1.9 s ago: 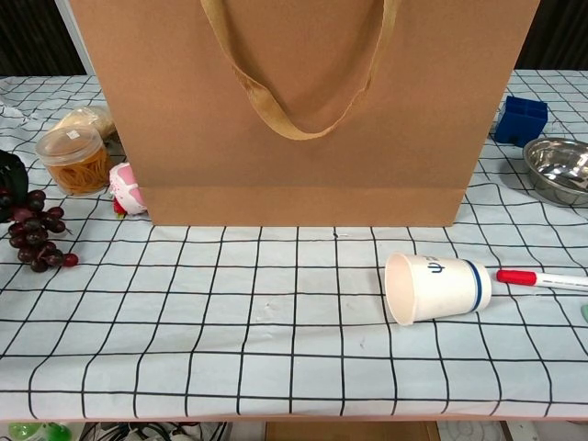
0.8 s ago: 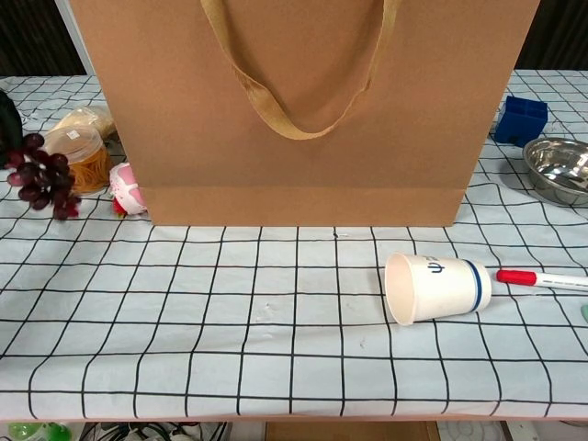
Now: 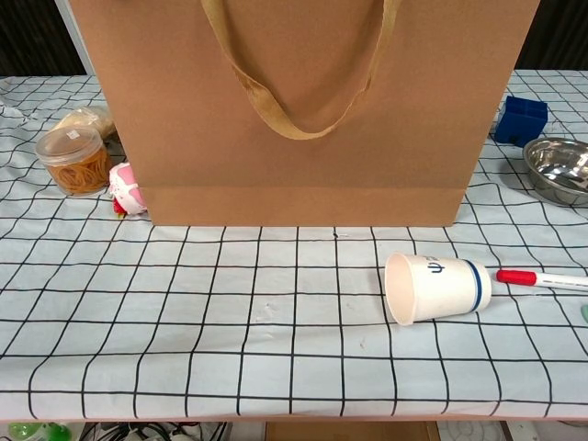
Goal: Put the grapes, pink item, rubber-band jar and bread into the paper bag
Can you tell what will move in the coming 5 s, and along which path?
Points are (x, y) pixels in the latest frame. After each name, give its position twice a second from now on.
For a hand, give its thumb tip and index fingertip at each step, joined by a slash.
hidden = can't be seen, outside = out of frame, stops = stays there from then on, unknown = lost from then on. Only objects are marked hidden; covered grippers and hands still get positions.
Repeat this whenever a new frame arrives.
pink and white toy cake: (130, 189) (130, 189) (130, 189) (130, 189) (130, 189) (130, 189) (130, 189) (130, 189) (129, 188) (126, 184) (115, 162)
five-fingered robot hand: outside outside outside outside outside (36, 220)/(83, 142) (79, 214)/(109, 141) (121, 209)/(132, 152) (130, 209)/(133, 163) (135, 205)/(130, 166) (124, 185)/(119, 143)

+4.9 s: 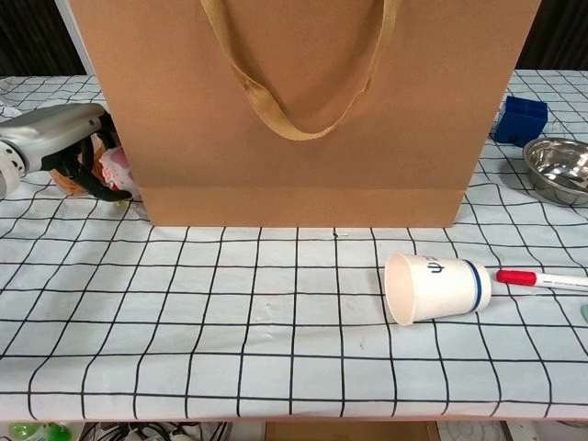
pink and white toy cake: (121, 173) (62, 92) (5, 18) hidden hidden hidden hidden hidden hidden hidden hidden
five-fingered robot hand: (130, 195)/(123, 154) (112, 165)/(112, 119) outside outside outside outside outside (10, 151)/(40, 85) (53, 170)/(79, 98) (69, 167)/(90, 101) (75, 164)/(92, 101)

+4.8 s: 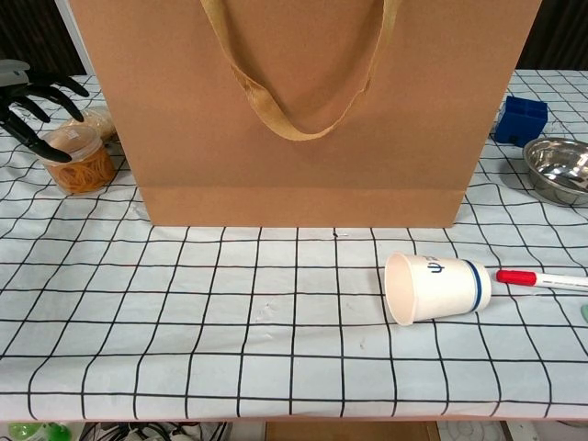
clear jar of rubber bands: (76, 160) (76, 160) (73, 155) (57, 130) (36, 87) hidden hidden hidden hidden hidden hidden
five-fingered robot hand: (71, 159)/(88, 95) (80, 170)/(97, 110) (79, 173)/(97, 121) (63, 149)/(78, 99) (37, 106)/(48, 51) outside outside outside outside outside outside

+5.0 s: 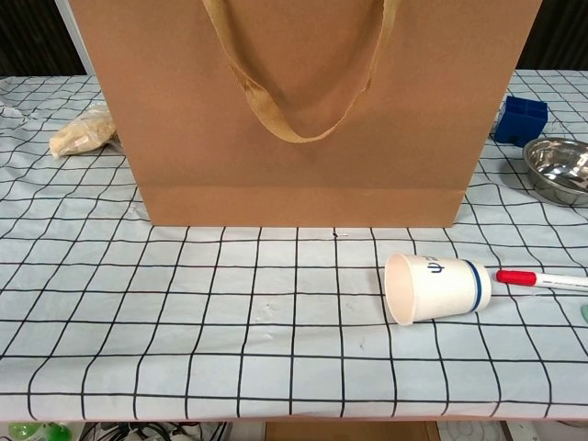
bread in clear wrapper: (84, 131) (84, 131) (84, 131) (84, 131) (84, 132) (81, 133) (67, 126) (40, 64) (22, 23) hidden hidden
five-fingered robot hand: outside (6, 118)/(5, 41) (56, 146)/(63, 68) (74, 151)/(79, 82) (94, 156)/(99, 99) (99, 154)/(102, 113) (69, 128)/(76, 106) (36, 59)/(44, 42) (15, 13)/(23, 0) outside outside

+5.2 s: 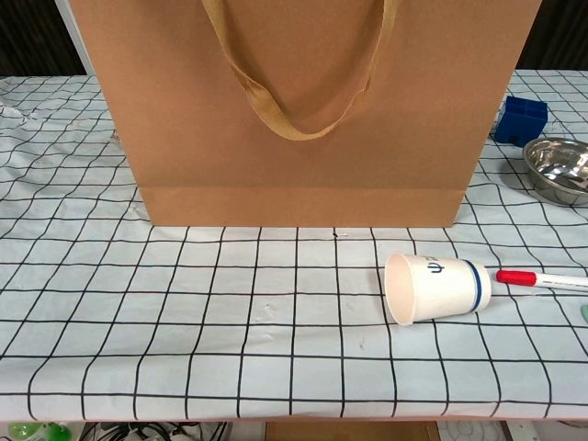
five-fingered robot hand: outside outside outside outside outside outside (90, 120)/(108, 46) (125, 139)/(144, 77) (138, 155)/(156, 103) (140, 149)/(155, 119) (136, 139)/(148, 115)

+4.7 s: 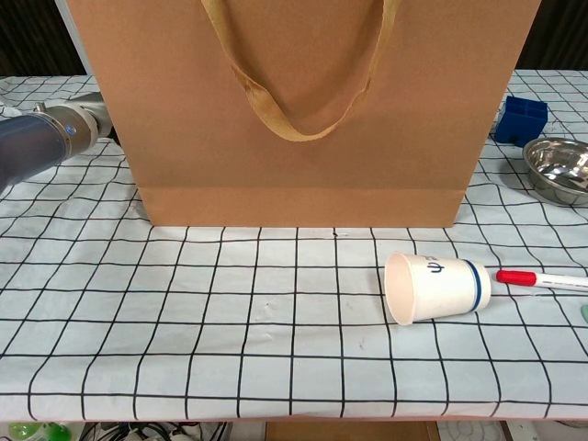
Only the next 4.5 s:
five-fingered robot hand: (140, 147)/(153, 124) (133, 133)/(145, 108) (104, 94)/(115, 62) outside outside outside outside outside outside outside

